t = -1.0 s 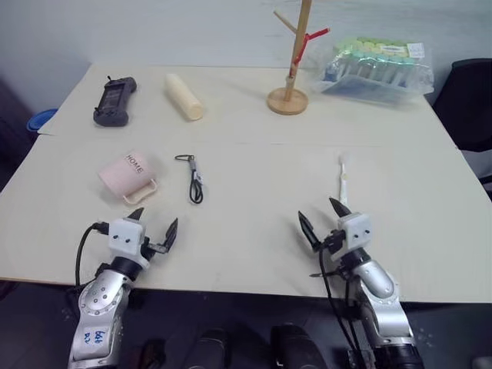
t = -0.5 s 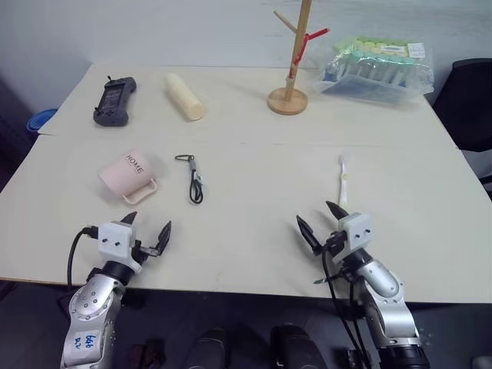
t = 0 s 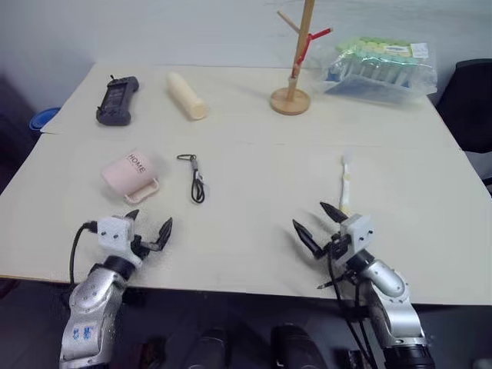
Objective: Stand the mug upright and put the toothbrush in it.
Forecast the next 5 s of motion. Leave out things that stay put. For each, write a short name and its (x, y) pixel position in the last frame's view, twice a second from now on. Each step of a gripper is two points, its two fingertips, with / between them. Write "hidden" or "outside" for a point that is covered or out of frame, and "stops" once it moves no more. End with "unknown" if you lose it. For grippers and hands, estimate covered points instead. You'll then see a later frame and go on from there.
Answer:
black cable with tag: (196, 178) (196, 178) (185, 173) (107, 166) (25, 248) (24, 248) (23, 248) (26, 247) (31, 243) stops
pink mug: (131, 176) (131, 176) (131, 176) (119, 179) (125, 175) (122, 175) (120, 175) (130, 176) (145, 175) (263, 175) (274, 203)
white and yellow toothbrush: (346, 183) (346, 183) (347, 184) (335, 181) (342, 183) (340, 181) (338, 180) (341, 181) (345, 182) (344, 181) (341, 183)
left gripper: (139, 209)/(172, 218) (173, 184)/(196, 186) (180, 173)/(190, 175) (107, 169)/(113, 174) (39, 234)/(48, 238) (87, 211)/(109, 223) (135, 188)/(170, 207) (149, 186)/(174, 199) (169, 184)/(179, 191) (272, 188)/(278, 194) (279, 224)/(283, 235)
right gripper: (292, 219)/(320, 202) (295, 217)/(321, 193) (298, 215)/(324, 187) (286, 219)/(306, 187) (268, 229)/(285, 188) (282, 231)/(300, 194) (297, 233)/(316, 199) (304, 227)/(326, 196) (312, 218)/(338, 189) (347, 228)/(376, 201) (351, 237)/(384, 210)

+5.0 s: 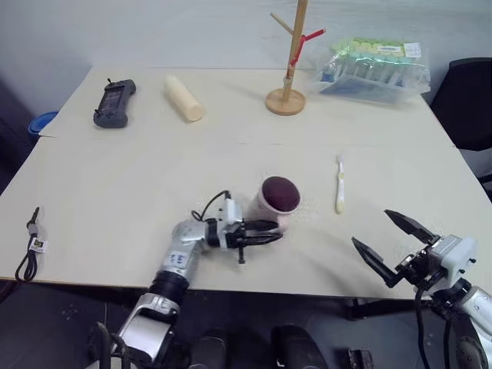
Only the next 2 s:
black cable with tag: (31, 245) (29, 246) (29, 246) (25, 248) (15, 256)
pink mug: (274, 203) (266, 199) (266, 199) (264, 198) (256, 198)
white and yellow toothbrush: (341, 183) (341, 183) (341, 183) (349, 183) (322, 146)
left gripper: (279, 224)/(283, 235) (230, 212)/(236, 248) (181, 202)/(197, 234) (188, 204)/(201, 241) (185, 196)/(200, 232)
right gripper: (351, 237)/(384, 210) (385, 267)/(421, 247) (344, 201)/(374, 185) (344, 191)/(354, 185) (318, 160)/(323, 156)

